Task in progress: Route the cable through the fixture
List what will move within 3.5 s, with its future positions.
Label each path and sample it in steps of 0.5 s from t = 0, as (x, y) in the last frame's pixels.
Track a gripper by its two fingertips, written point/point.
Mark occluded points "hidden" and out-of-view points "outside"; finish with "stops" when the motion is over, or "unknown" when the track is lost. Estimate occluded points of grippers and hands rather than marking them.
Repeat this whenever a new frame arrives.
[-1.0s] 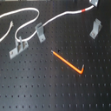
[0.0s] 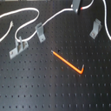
white cable with red band: (48, 21) (47, 20) (47, 20) (47, 19) stops
robot gripper: outside outside (98, 11)/(100, 9) (94, 17)/(96, 14) (93, 17)/(95, 15) (94, 19)/(96, 17) (90, 19)/(92, 17) (87, 19)/(89, 17)

